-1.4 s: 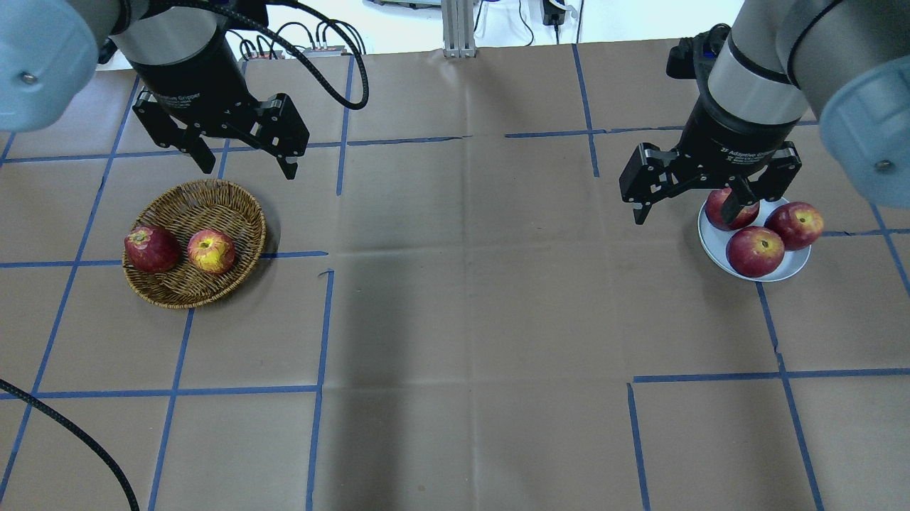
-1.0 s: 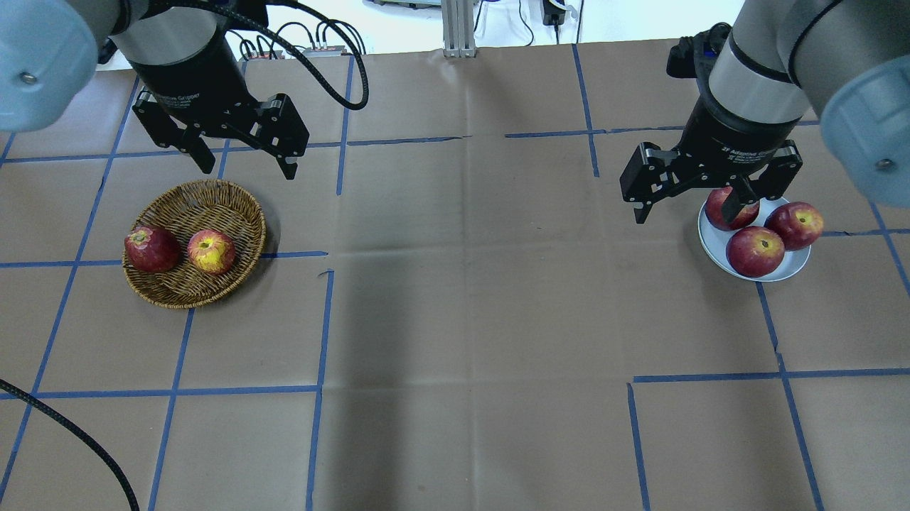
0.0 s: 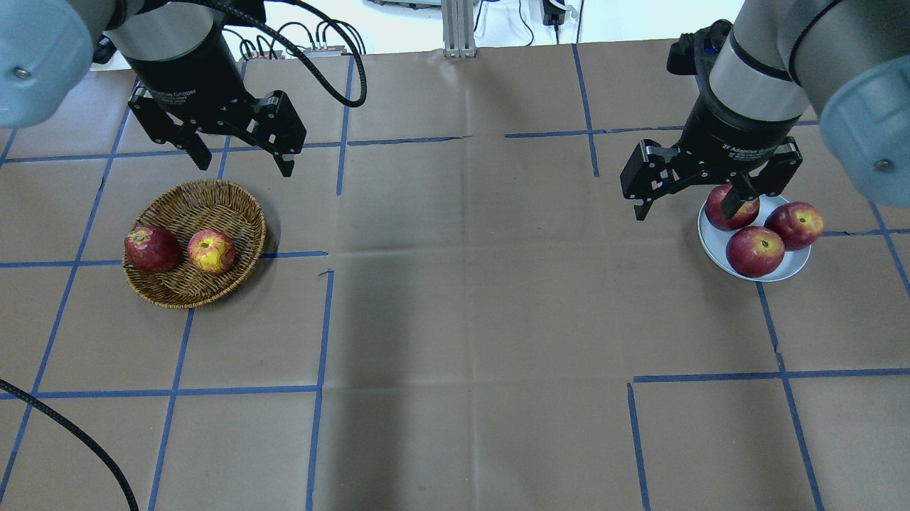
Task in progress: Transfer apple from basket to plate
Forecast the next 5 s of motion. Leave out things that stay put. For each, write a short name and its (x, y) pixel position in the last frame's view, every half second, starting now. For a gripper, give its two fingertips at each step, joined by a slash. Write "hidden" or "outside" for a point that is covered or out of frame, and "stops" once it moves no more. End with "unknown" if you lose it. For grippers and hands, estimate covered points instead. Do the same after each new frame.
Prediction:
red-yellow apple: (210, 251) (210, 251) (210, 251) (210, 251) (210, 251) (210, 251) (210, 251) (211, 251) (212, 247) (242, 220) (318, 206)
robot's left gripper: (211, 166)/(287, 171) (203, 144)/(280, 149) (194, 150)/(265, 154) (148, 181)/(204, 190) (169, 205)/(214, 220) (185, 227)/(227, 239) (190, 243)/(230, 253) (197, 251)/(231, 260) (206, 249)/(228, 255) (264, 209)/(291, 213) (364, 213)/(393, 214)

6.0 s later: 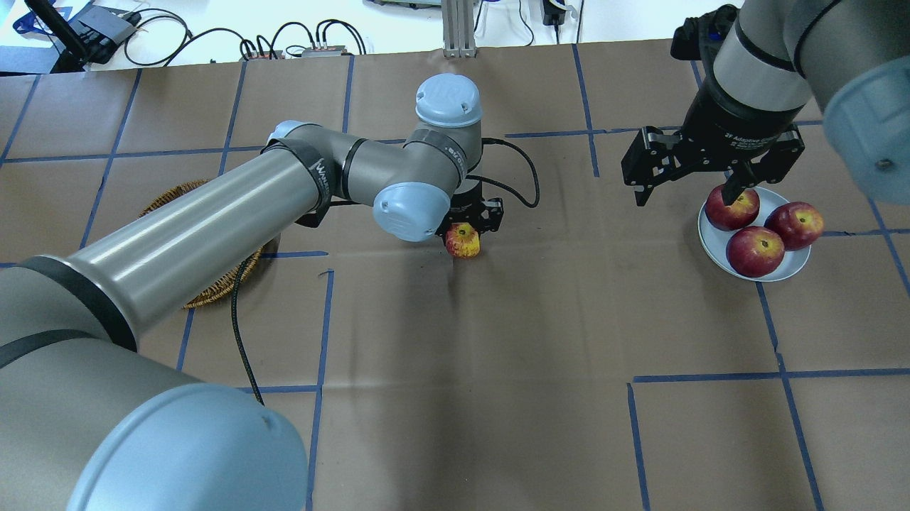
robot's left gripper: (450, 242)/(477, 240) (457, 246)/(484, 244) (446, 237)/(495, 234) (400, 199)/(455, 197) (310, 187)/(372, 191) (231, 202)/(303, 205) (178, 200)/(253, 201) (168, 207)/(242, 207) stops
robot's right gripper: (644, 195)/(724, 195) (644, 195)/(723, 195) (640, 194)/(719, 194) (623, 175)/(697, 174) (604, 172)/(677, 171) (558, 168)/(625, 171) (490, 175)/(552, 178) (445, 200)/(501, 201) (448, 221)/(499, 220) (451, 229)/(501, 228) (462, 231)/(490, 230)

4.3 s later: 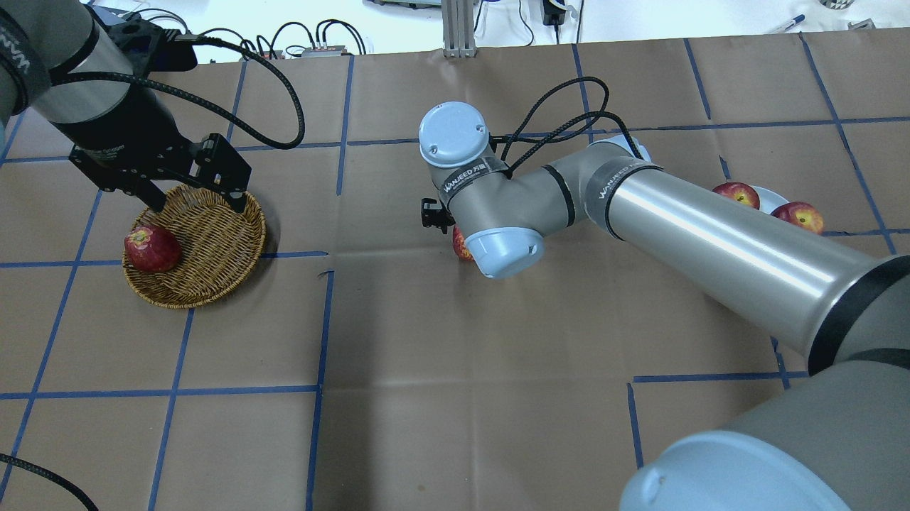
red-yellow apple: (471, 238) (473, 240) (491, 210) (509, 179) (660, 164) (758, 169) (785, 186) (787, 197) (783, 203) (778, 207) (776, 207)
robot's right gripper: (451, 227)/(500, 226) (457, 231)/(496, 231) (461, 219)/(489, 218) (506, 167)/(539, 165) (646, 154)/(681, 145) (740, 169)/(774, 159) (765, 186)/(796, 175) (766, 194)/(795, 183) (761, 201)/(789, 190) (759, 197)/(809, 179) (773, 169)/(833, 150)

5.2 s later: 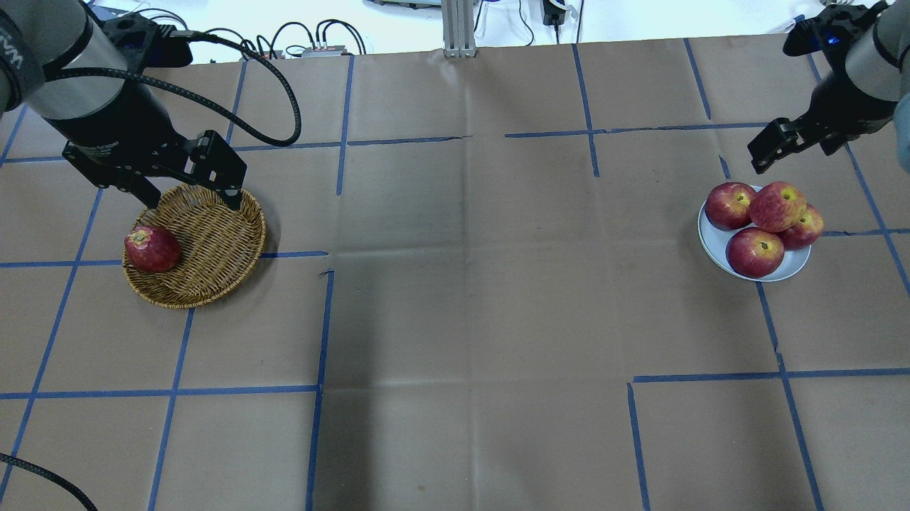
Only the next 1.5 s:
robot's right gripper: (761, 164)/(825, 147) (680, 178)/(753, 169) (648, 199)/(728, 195) (650, 205)/(731, 201)

